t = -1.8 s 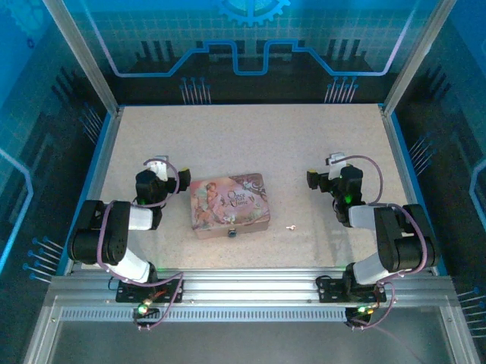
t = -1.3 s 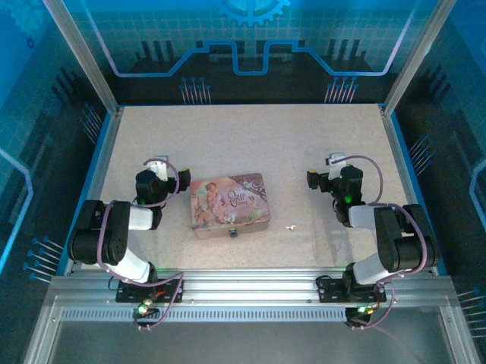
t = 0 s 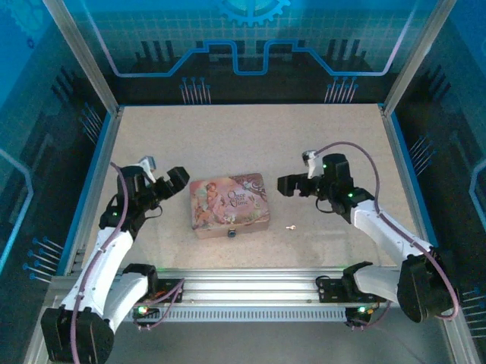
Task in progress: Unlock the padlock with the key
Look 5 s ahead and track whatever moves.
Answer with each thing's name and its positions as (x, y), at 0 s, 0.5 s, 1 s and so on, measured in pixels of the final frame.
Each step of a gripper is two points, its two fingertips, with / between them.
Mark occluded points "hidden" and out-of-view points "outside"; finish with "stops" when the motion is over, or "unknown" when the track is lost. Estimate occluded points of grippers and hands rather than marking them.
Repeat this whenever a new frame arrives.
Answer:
pink illustrated tin box: (229, 206) (230, 205) (234, 203) (236, 194) (238, 187) (239, 180) stops
small metal padlock: (232, 232) (232, 232) (235, 229) (237, 220) (235, 212) (233, 204) (233, 201) hidden hidden hidden hidden
robot's left gripper: (167, 185)/(185, 173) (185, 207)/(203, 196) (196, 207)/(213, 196) (201, 194)/(219, 182) (205, 171)/(224, 161) (207, 166)/(226, 156) (194, 158)/(213, 149) (210, 200)/(229, 193) (217, 206)/(235, 199) stops
robot's right gripper: (279, 180)/(299, 177) (256, 204)/(274, 199) (250, 205)/(269, 202) (252, 192)/(271, 192) (253, 185)/(271, 186) (257, 187)/(275, 187) (273, 191)/(292, 190) (289, 215)/(303, 213) (291, 221)/(301, 221) (291, 226)/(298, 226) (292, 227)/(297, 227)

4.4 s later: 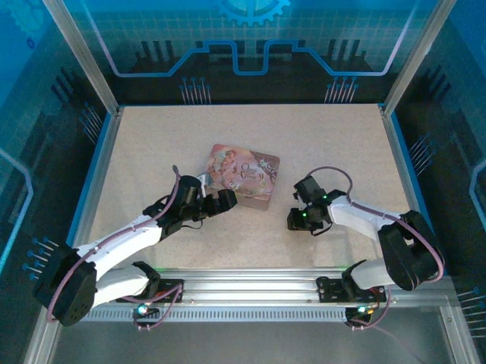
small silver key: hidden hidden hidden (286, 224) (278, 210) (270, 201) (265, 198) (261, 197) (259, 195) (252, 195) (252, 194)
robot's left gripper: (217, 206)/(235, 199) (217, 207)/(236, 199) (216, 207)/(236, 199) (219, 205)/(237, 196) (231, 199)/(243, 189) (256, 197)/(263, 192) (257, 197)/(266, 191) (253, 195)/(261, 187) (250, 198)/(258, 187) (255, 197)/(257, 184) (255, 195)/(257, 184)
robot's right gripper: (291, 225)/(299, 226) (292, 227)/(298, 227) (292, 226)/(293, 226) (291, 221)/(292, 221) (281, 208)/(281, 209) (272, 198)/(272, 198) (269, 198)/(269, 198) (263, 196)/(263, 196) (261, 196)/(261, 195) (249, 197)/(249, 197) (251, 195)/(251, 195)

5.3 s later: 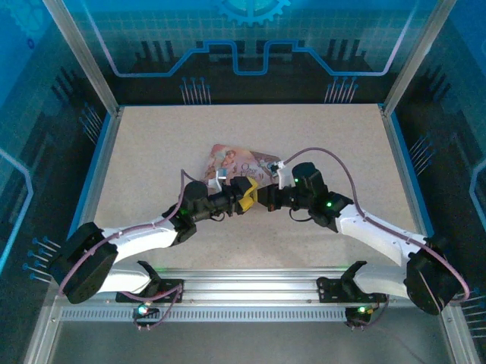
robot's left gripper: (255, 195)/(257, 184) (255, 197)/(257, 184) (255, 199)/(257, 186) (243, 197)/(251, 189) (247, 201)/(259, 202) (253, 203)/(264, 204) (258, 201)/(268, 202) (260, 201)/(267, 202) (260, 202)/(267, 203) (254, 197)/(262, 198) (258, 200)/(266, 201)
robot's right gripper: (255, 193)/(255, 193) (257, 191)/(257, 191) (259, 189)/(259, 189) (268, 191)/(269, 191) (271, 191)/(271, 191) (270, 191)/(271, 191) (269, 192)/(270, 192) (270, 192)/(270, 192) (269, 195)/(270, 195) stops

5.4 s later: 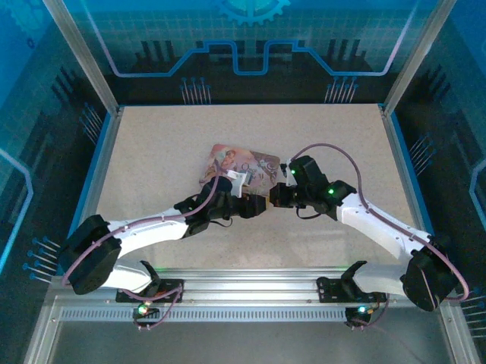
small silver key: hidden hidden hidden (266, 204) (264, 207) (264, 212) (263, 214) (262, 212) (251, 196) (253, 185) (253, 183)
robot's left gripper: (261, 201)/(268, 202) (261, 202)/(268, 203) (262, 202)/(267, 203) (263, 203)/(263, 203) (260, 206)/(261, 206) (262, 209)/(262, 209) (260, 214)/(261, 214) (260, 214)/(260, 214) (238, 191)/(248, 195) (245, 187)/(249, 182) (250, 183)/(251, 180)
robot's right gripper: (270, 197)/(271, 197) (270, 196)/(270, 196) (269, 196)/(269, 196) (270, 197)/(270, 197) (272, 199)/(277, 198) (274, 204)/(279, 199) (267, 212)/(269, 208) (265, 210)/(265, 210) (268, 198)/(268, 198) (260, 186)/(260, 186) (255, 187)/(255, 187)

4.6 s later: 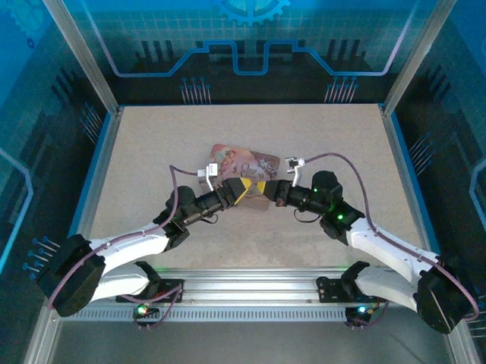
small silver key: (254, 183) (253, 183) (252, 184) (252, 189) stops
robot's left gripper: (247, 187)/(250, 182) (250, 183)/(251, 180) (250, 181)/(250, 181) (249, 183)/(249, 183) (250, 189)/(250, 189) (249, 188)/(249, 188) (250, 189)/(250, 189) (250, 189)/(250, 189) (237, 185)/(245, 183) (217, 200)/(231, 197) (217, 201)/(232, 201)
robot's right gripper: (259, 184)/(259, 184) (255, 186)/(255, 187) (255, 186)/(256, 186) (257, 190)/(261, 186) (252, 195)/(255, 192) (253, 198)/(254, 196) (253, 199)/(254, 197) (253, 197)/(254, 196) (255, 198)/(255, 198) (252, 196)/(252, 196) (255, 192)/(255, 192)

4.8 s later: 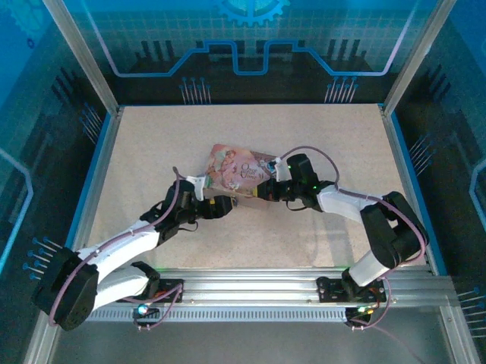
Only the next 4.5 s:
small silver key: (251, 193) (251, 193) (251, 193) (251, 193) (251, 193) (251, 193) (252, 193) (255, 194) (259, 194) (257, 210)
robot's left gripper: (215, 203)/(231, 202) (220, 198)/(235, 199) (224, 198)/(237, 199) (229, 200)/(241, 202) (233, 204)/(243, 206) (234, 203)/(243, 203) (236, 203)/(243, 202) (238, 203)/(242, 202) stops
robot's right gripper: (255, 192)/(255, 192) (255, 192)/(256, 192) (255, 192)/(255, 192) (255, 192)/(255, 192) (255, 192)/(255, 192) (255, 192)/(255, 192) (256, 192)/(256, 192) (257, 194)/(258, 194) (266, 196)/(266, 196) (260, 216)/(260, 216)

